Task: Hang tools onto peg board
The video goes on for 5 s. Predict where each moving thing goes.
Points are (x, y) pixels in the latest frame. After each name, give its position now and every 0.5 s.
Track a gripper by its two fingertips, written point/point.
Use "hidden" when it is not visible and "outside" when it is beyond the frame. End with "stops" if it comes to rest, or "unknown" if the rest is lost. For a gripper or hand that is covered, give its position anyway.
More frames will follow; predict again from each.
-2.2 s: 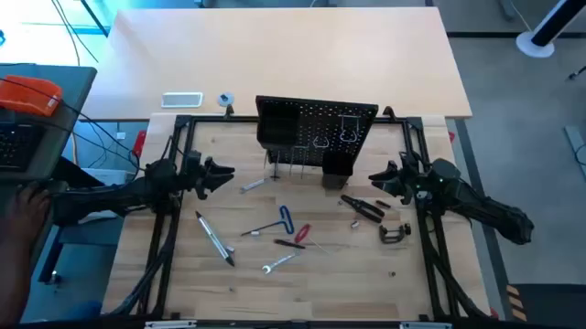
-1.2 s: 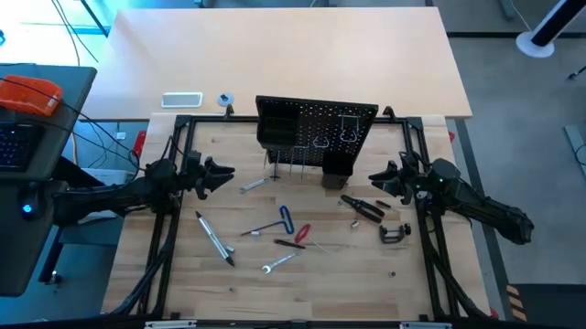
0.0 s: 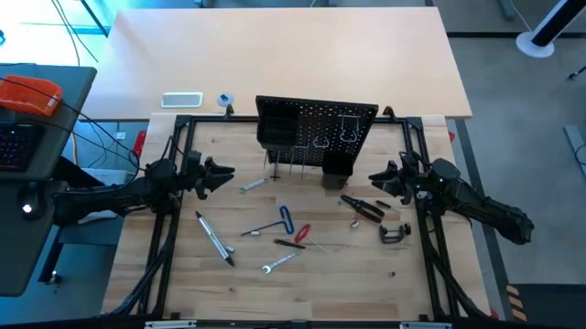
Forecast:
robot's left gripper: (235, 170)/(234, 176) (235, 170)/(234, 176) (235, 170)/(234, 176) (235, 170)/(234, 176) (235, 169)/(234, 175) (234, 180)/(231, 188) (240, 191)/(237, 202) (241, 214)/(237, 225) (224, 233)/(219, 244) (216, 238)/(211, 248) (217, 237)/(212, 247)
robot's right gripper: (370, 183)/(368, 178) (370, 183)/(368, 178) (370, 183)/(368, 178) (370, 175)/(368, 171) (369, 172)/(369, 168) (376, 180)/(373, 173) (381, 177)/(377, 168) (360, 193)/(355, 179) (341, 214)/(336, 199) stops

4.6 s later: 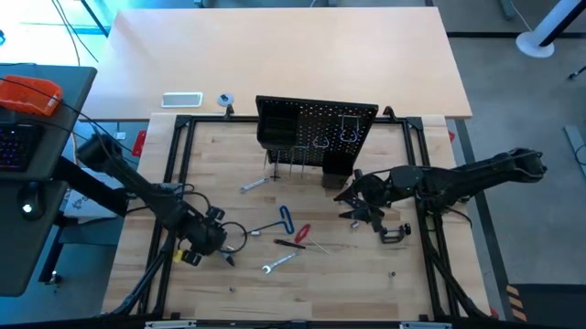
silver pen-shaped tool with black tips: (215, 239) hidden hidden hidden hidden hidden (239, 216) (249, 206) (267, 198) (292, 200) (313, 218)
small metal socket: (229, 249) hidden hidden hidden hidden hidden hidden (248, 236) hidden (249, 237) (249, 237)
robot's left gripper: (218, 236)/(212, 247) (218, 237)/(213, 247) (222, 226)/(218, 237) (221, 230)/(212, 245) (221, 229)/(213, 241) (224, 231)/(219, 238) (234, 218)/(230, 226) (250, 199)/(248, 208) (268, 193)/(268, 203) (297, 193)/(296, 205) (322, 214)/(317, 226)
robot's right gripper: (338, 216)/(334, 201) (338, 216)/(334, 201) (338, 216)/(334, 201) (338, 216)/(334, 201) (338, 217)/(334, 202) (338, 217)/(334, 201) (341, 215)/(337, 199) (352, 205)/(348, 190) (357, 203)/(354, 187) (359, 205)/(354, 188) (352, 225)/(346, 207)

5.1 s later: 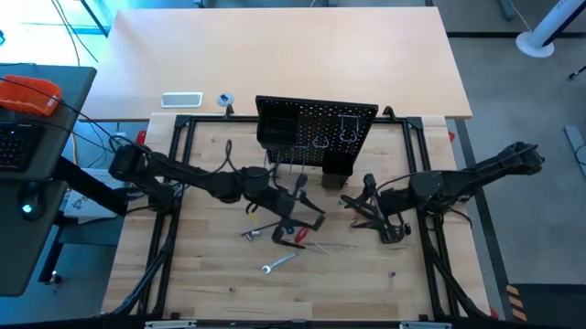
silver pen-shaped tool with black tips: (317, 222) (316, 228) (315, 234) (314, 240) (309, 243) (311, 241) (317, 237) hidden hidden hidden hidden
robot's left gripper: (325, 217)/(319, 228) (326, 229)/(319, 238) (323, 233)/(315, 241) (320, 236)/(312, 245) (317, 238)/(309, 246) (322, 231)/(309, 244) (317, 222)/(304, 239) (302, 213)/(292, 232) (287, 219)/(279, 238) stops
robot's right gripper: (352, 228)/(345, 210) (350, 231)/(344, 211) (340, 235)/(331, 215) (317, 247)/(307, 229) (314, 244)/(312, 240) (319, 241)/(317, 238) (339, 227)/(338, 224) (345, 202)/(345, 198) (341, 178)/(341, 174) (339, 180)/(339, 176) (338, 172)/(338, 168)

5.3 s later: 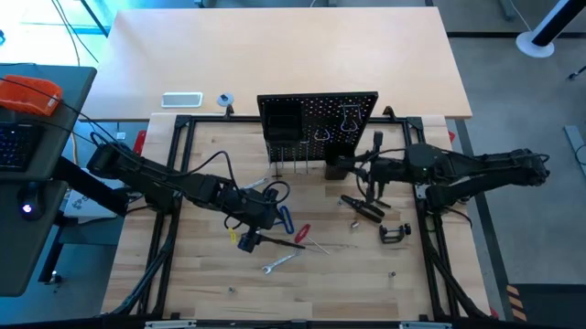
black pegboard with bins: (316, 130) (316, 130) (316, 130) (316, 130) (316, 129) (317, 131) (320, 129) (322, 121) (322, 121) (322, 120) (316, 117)
robot's left gripper: (285, 221)/(276, 240) (285, 220)/(277, 239) (284, 220)/(276, 239) (282, 214)/(275, 233) (279, 189)/(276, 208) (279, 182)/(278, 200) (281, 182)/(280, 201) (281, 178)/(279, 197) (267, 166)/(268, 185) (260, 168)/(263, 186) (260, 167)/(263, 186)
robot's right gripper: (339, 165)/(339, 161) (335, 157)/(335, 153) (333, 153)/(334, 145) (338, 160)/(339, 148) (362, 160)/(366, 149) (357, 166)/(362, 157) (352, 160)/(357, 151) (353, 154)/(359, 144) (365, 156)/(372, 149) (361, 148)/(368, 144) (349, 145)/(355, 140)

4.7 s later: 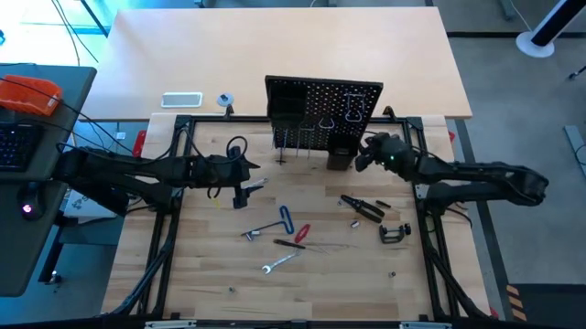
black pegboard with bins: (322, 119) (312, 116) (296, 114) (287, 112) stops
robot's right gripper: (356, 145)/(363, 141) (344, 144)/(351, 140) (330, 140)/(336, 135) (333, 142)/(340, 136) (349, 132)/(357, 129) (350, 131)/(360, 130) (350, 127)/(360, 126) (349, 125)/(359, 123) (350, 126)/(360, 124) (353, 126)/(363, 124) (357, 125)/(362, 124)

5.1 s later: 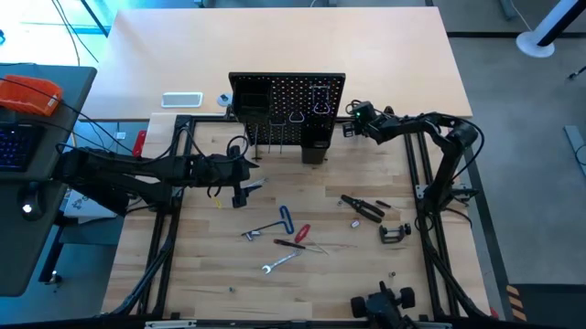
silver pen-shaped tool with black tips: hidden hidden hidden hidden hidden hidden (331, 164) (325, 155) (304, 139) (277, 122) (255, 108)
robot's right gripper: (358, 125)/(361, 124) (358, 128)/(361, 127) (354, 138)/(358, 136) (356, 144)/(359, 142) (357, 147)/(360, 145) (347, 159)/(350, 156) (330, 168)/(331, 164) (327, 157)/(327, 152) (294, 146)/(294, 140) (264, 124)/(265, 118) (255, 109)/(256, 103)

